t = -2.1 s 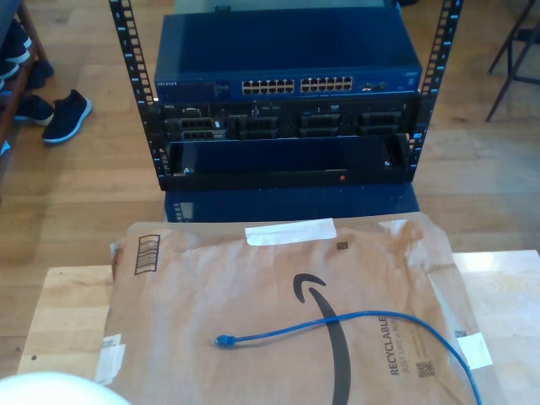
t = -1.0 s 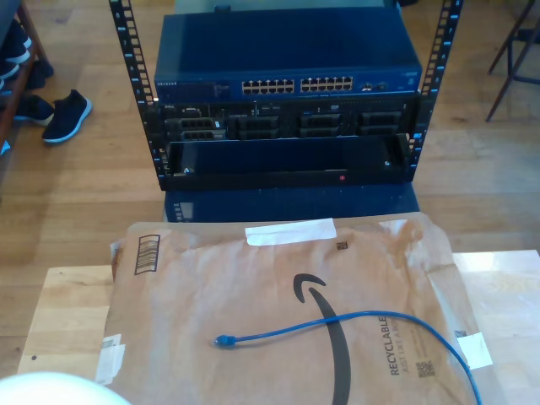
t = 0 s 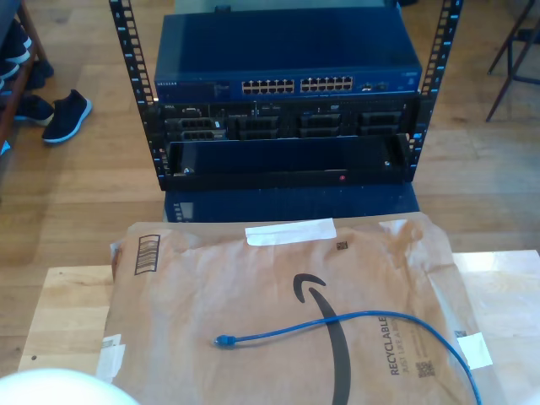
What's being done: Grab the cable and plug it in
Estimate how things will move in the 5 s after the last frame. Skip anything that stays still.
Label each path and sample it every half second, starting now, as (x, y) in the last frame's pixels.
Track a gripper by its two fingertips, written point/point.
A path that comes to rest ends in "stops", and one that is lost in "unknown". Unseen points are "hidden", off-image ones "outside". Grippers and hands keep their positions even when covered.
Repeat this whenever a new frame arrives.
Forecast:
blue ethernet cable: (371, 314) (371, 314) (371, 314) (371, 314) (371, 313) (370, 312) (370, 310) (392, 291) (392, 270) (365, 264) (355, 252)
robot's left gripper: outside outside outside/(3, 402) outside/(65, 355) (104, 400)/(115, 348) (108, 395)/(119, 344) (109, 394)/(119, 344) (166, 309)/(177, 268) (213, 232)/(221, 187) (196, 225)/(220, 174) (176, 206)/(202, 162)
robot's right gripper: outside outside (534, 309)/outside (356, 303)/(371, 353) (269, 319)/(283, 370) (264, 328)/(276, 372) (262, 330)/(263, 334) (317, 259)/(317, 264) (298, 227)/(297, 232) (279, 222)/(278, 227) (276, 204)/(275, 210)

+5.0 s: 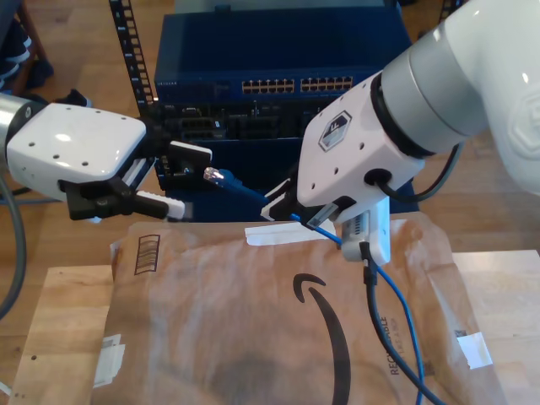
blue ethernet cable: (355, 252) (344, 260) (344, 257) (344, 257) (344, 258) (344, 261) (338, 261) (312, 259) (302, 254) (305, 244) (306, 237)
robot's left gripper: (176, 206)/(202, 162) (184, 190)/(204, 154) (190, 194)/(206, 167) (194, 196)/(207, 176) (197, 195)/(206, 179) (202, 198)/(209, 184) (205, 194)/(208, 187) (203, 193)/(206, 187) (175, 158)/(178, 156) (165, 157)/(170, 157) (155, 150)/(162, 150)
robot's right gripper: (276, 204)/(275, 210) (266, 214)/(265, 219) (266, 211)/(265, 216) (266, 212)/(265, 216) (266, 213)/(265, 217) (265, 216)/(264, 220) (265, 216)/(264, 221) (275, 157)/(272, 208) (335, 67)/(326, 143) (225, 94)/(223, 173) (204, 122)/(205, 190)

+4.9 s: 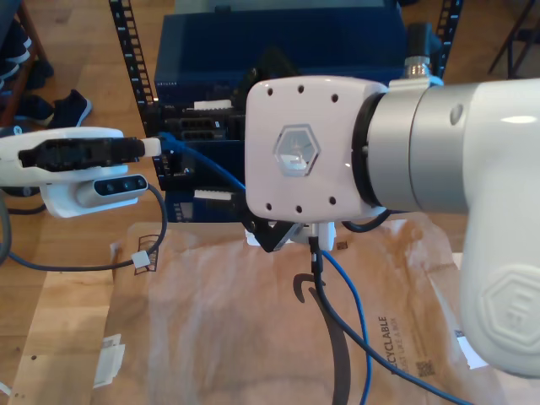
blue ethernet cable: (306, 236) (307, 238) (307, 240) (309, 241) (318, 240) (353, 232) (413, 238) (456, 270) (469, 297) (454, 292) (449, 295)
robot's left gripper: (157, 149)/(163, 149) (156, 151)/(162, 151) (156, 152)/(163, 152) (161, 154)/(168, 154) (163, 155)/(170, 155) (120, 148)/(173, 151) (74, 286)/(97, 271) outside outside outside outside
robot's right gripper: (210, 113)/(210, 188) (189, 132)/(190, 182) (185, 134)/(186, 175) (184, 135)/(185, 170) (181, 137)/(181, 155) (186, 142)/(186, 153) (312, 94)/(311, 102) (430, 114)/(428, 121) (425, 165)/(426, 171) (412, 166)/(412, 172) (409, 176)/(410, 182)

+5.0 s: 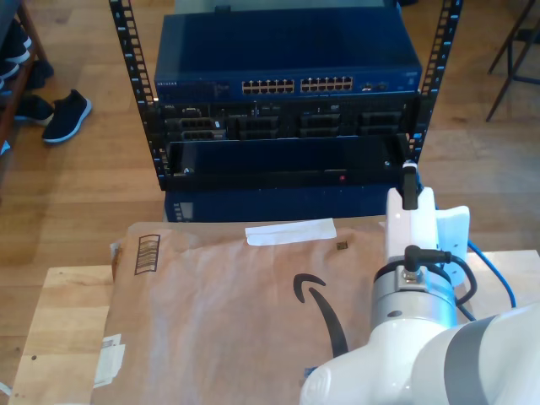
blue ethernet cable: (449, 295) (450, 296) (433, 300) (431, 305) (424, 311) (424, 319) (422, 322) (407, 304) (399, 278) (390, 252) (386, 238)
robot's right gripper: (409, 176)/(410, 182) (414, 179)/(414, 185) (382, 186)/(382, 191) (387, 192)/(388, 198) (364, 204)/(366, 210) (372, 213)/(373, 219) (370, 224)/(371, 229) (363, 174)/(363, 179) (370, 128)/(369, 133) (353, 100)/(352, 104) (346, 104)/(345, 109)

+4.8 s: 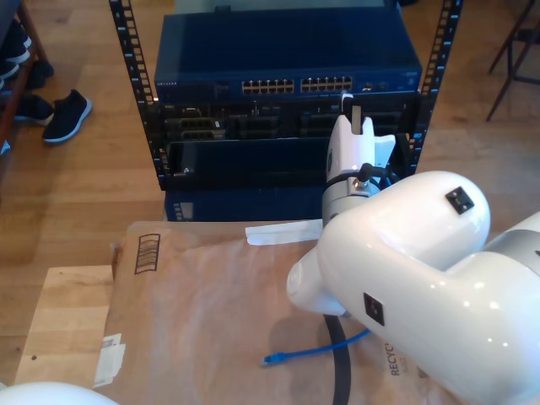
blue ethernet cable: (387, 242) (384, 231) (381, 220) (380, 218) (381, 215) stops
robot's right gripper: (347, 104)/(346, 109) (347, 99)/(346, 103) (350, 92)/(349, 96) (349, 94)/(348, 98) (354, 92)/(353, 96) (353, 94)/(352, 98) (346, 94)/(345, 99) (349, 93)/(348, 98) stops

